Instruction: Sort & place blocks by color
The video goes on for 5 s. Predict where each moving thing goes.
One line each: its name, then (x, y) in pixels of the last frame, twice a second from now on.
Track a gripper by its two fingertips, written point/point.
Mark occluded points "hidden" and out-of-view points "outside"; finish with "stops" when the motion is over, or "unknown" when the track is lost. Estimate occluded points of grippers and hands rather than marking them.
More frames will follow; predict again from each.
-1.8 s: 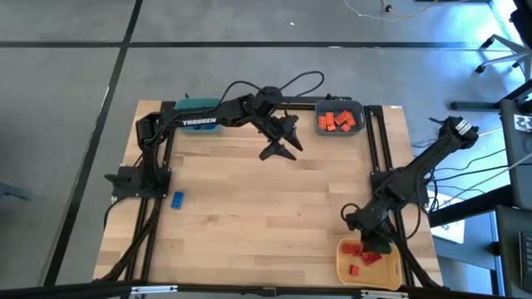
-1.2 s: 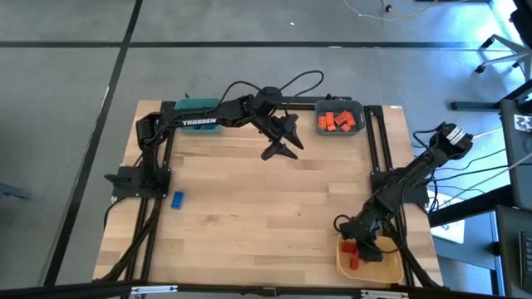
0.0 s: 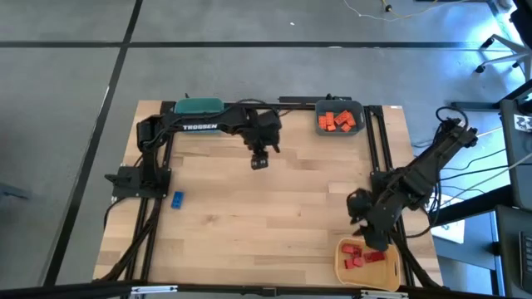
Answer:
robot's left gripper: (269, 151)/(270, 160) (218, 150)/(226, 158) (193, 171)/(203, 177) (177, 190)/(187, 195) (170, 197)/(180, 200) (169, 200)/(179, 202) (170, 200)/(180, 202) (170, 197)/(181, 197) (168, 199)/(179, 198) (172, 200)/(183, 199) (172, 199)/(183, 199)
robot's right gripper: (353, 238)/(351, 227) (346, 205)/(345, 194) (334, 172)/(335, 160) (327, 167)/(327, 155) (325, 160)/(326, 148) (324, 162)/(324, 149) stops

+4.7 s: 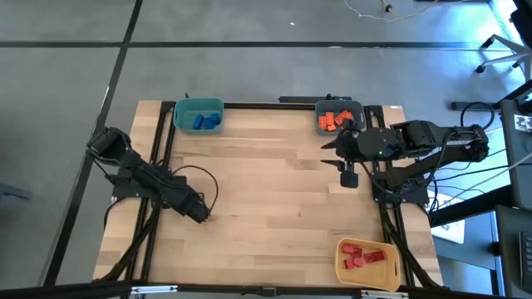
robot's left gripper: (172, 200)/(183, 200) (173, 199)/(183, 199) (174, 198)/(181, 198) (182, 192)/(189, 193) (196, 167)/(203, 169) (201, 129)/(207, 131) (198, 110)/(204, 112) (207, 118)/(212, 119) (207, 114)/(215, 116) stops

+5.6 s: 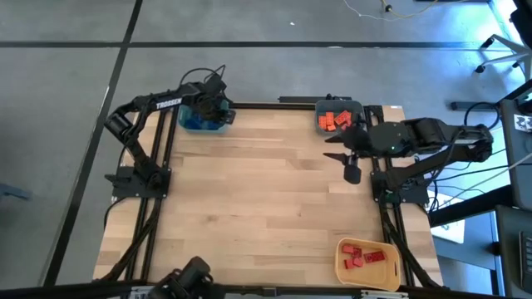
robot's left gripper: (219, 123)/(226, 124) (225, 114)/(225, 114) (224, 111)/(224, 111) (205, 125)/(205, 125) (185, 132)/(185, 132) (177, 138)/(177, 138) (178, 139)/(178, 139) (195, 147)/(195, 147) (209, 161)/(209, 161) stops
robot's right gripper: (323, 154)/(325, 141) (321, 166)/(320, 154) (327, 156)/(327, 155) (353, 150)/(353, 150) (365, 151)/(365, 151) (372, 152)/(372, 152) (382, 154)/(382, 154) (368, 161)/(368, 161) (347, 177)/(347, 177) (337, 182)/(337, 182) (334, 175)/(334, 174)

